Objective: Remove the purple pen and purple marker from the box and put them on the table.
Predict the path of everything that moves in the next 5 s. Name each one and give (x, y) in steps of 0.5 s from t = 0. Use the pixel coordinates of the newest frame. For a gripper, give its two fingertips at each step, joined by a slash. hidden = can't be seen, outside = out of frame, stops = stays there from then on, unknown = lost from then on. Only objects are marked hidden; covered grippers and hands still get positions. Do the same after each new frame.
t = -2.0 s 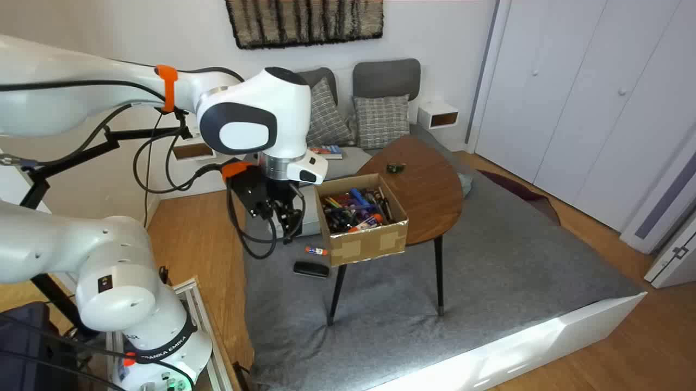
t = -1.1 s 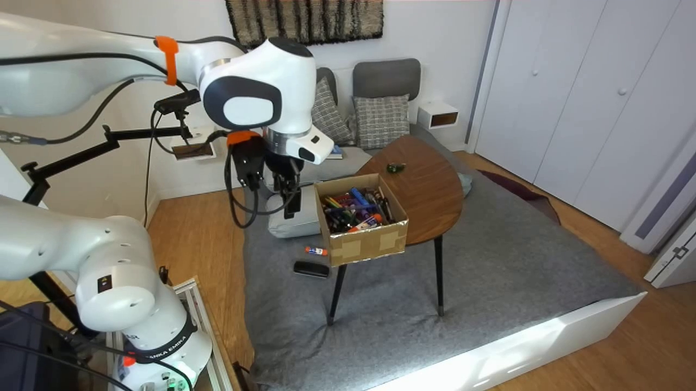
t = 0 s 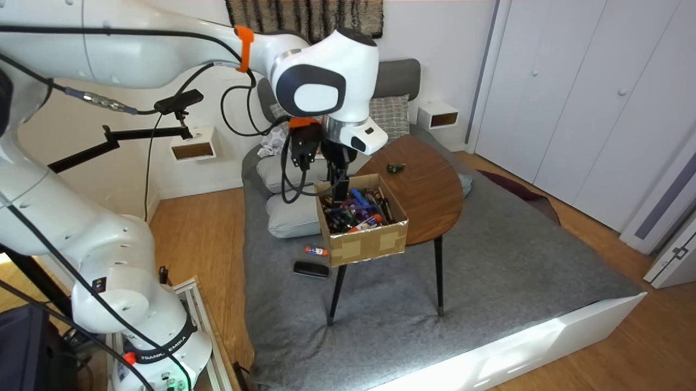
purple pen: (362, 205) (362, 205) (362, 205) (362, 195) (362, 165) (362, 137) (363, 139) (373, 143) (378, 158) (384, 165) (386, 171)
gripper: (336, 207)/(332, 183) (346, 213)/(344, 197) (348, 214)/(347, 203) (348, 211)/(348, 208) (352, 181)/(351, 178) (351, 142)/(352, 138) (352, 143)/(353, 140) (367, 147)/(368, 144) (373, 161)/(373, 159) (378, 166)/(378, 164) (382, 172)/(383, 170)

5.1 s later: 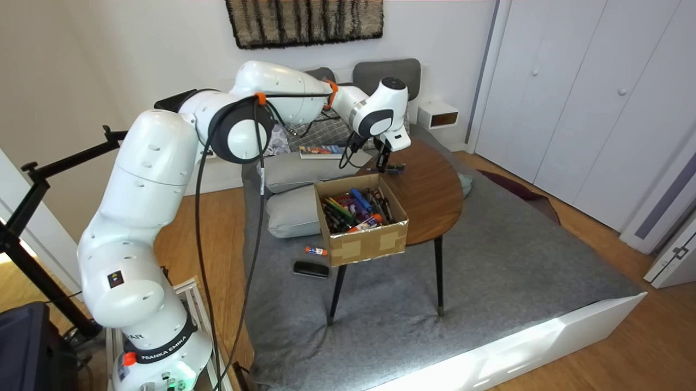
gripper: (382, 173)/(383, 171) (382, 169)/(385, 159) (377, 151)/(380, 134) (371, 156)/(365, 139) (364, 176)/(358, 156) (363, 176)/(357, 157) (365, 197)/(365, 177) (369, 208)/(372, 186) (362, 210)/(372, 189) (357, 221)/(377, 204) (361, 219)/(379, 206)

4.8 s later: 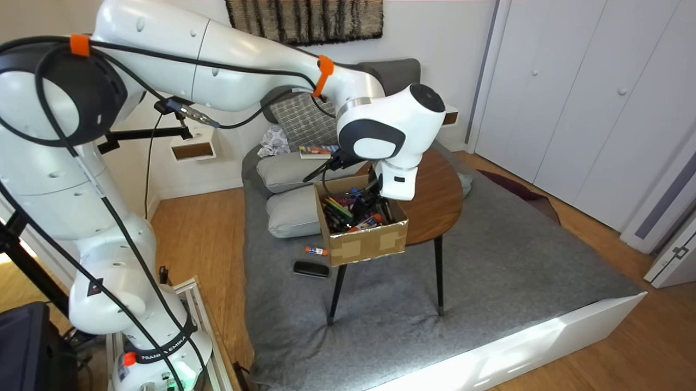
purple marker: (359, 215) (358, 214) (359, 212) (361, 203) (364, 183) (371, 165) (386, 152) (397, 154) (405, 166) (411, 172) (417, 173)
gripper: (359, 220)/(380, 204) (362, 217)/(374, 209) (364, 215)/(370, 211) (366, 208)/(370, 204) (366, 188)/(370, 184) (370, 156)/(375, 151) (390, 145)/(394, 141) (401, 157)/(406, 154) (408, 169)/(413, 167) (413, 179)/(417, 177) (411, 177)/(416, 175)

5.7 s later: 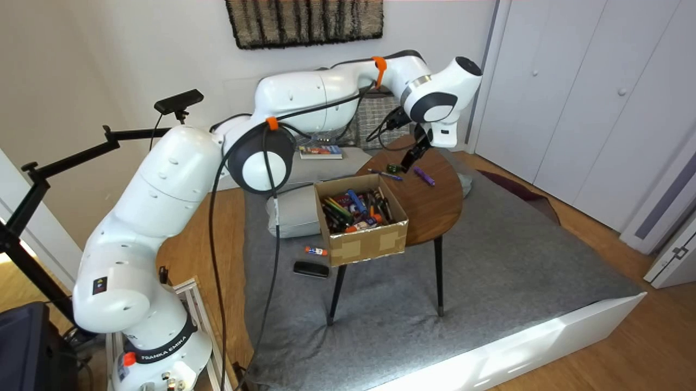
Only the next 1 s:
purple marker: (424, 176) (442, 173) (459, 171)
gripper: (404, 172)/(418, 159) (400, 167)/(407, 153) (386, 168)/(383, 157)

